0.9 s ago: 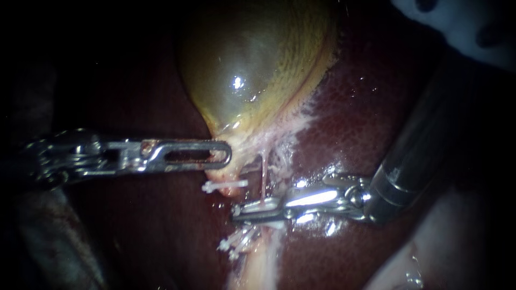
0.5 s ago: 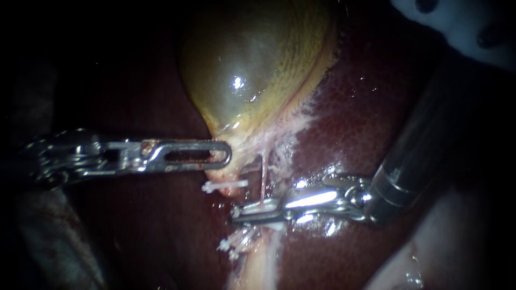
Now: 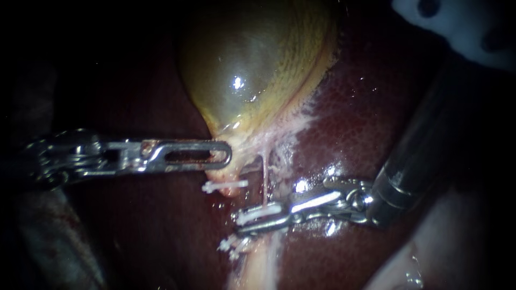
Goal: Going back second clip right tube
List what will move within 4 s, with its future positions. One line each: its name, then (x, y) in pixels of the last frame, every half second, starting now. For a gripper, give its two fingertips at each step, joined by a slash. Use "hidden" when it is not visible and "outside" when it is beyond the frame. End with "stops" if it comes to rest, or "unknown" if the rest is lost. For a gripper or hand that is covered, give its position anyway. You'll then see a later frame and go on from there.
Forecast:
white surgical clip: (259, 213) (261, 207) (262, 205) (258, 205) (258, 205) (258, 205) (262, 205) (268, 204) (271, 204)
yellow-green gallbladder: (253, 69) (253, 69) (253, 69) (253, 69) (253, 69) (253, 69) (258, 69) (264, 68) (265, 68)
left gripper: (231, 151)/(229, 155) (231, 151)/(229, 155) (231, 151)/(229, 155) (231, 151)/(229, 155) (232, 152)/(230, 156) (233, 152)/(231, 156) (243, 156)/(241, 160) (259, 160)/(257, 164) (264, 160)/(261, 164)
right gripper: (234, 214)/(239, 231) (240, 205)/(243, 230) (244, 194)/(248, 225) (258, 184)/(262, 218) (283, 177)/(286, 214) (307, 169)/(310, 210) stops

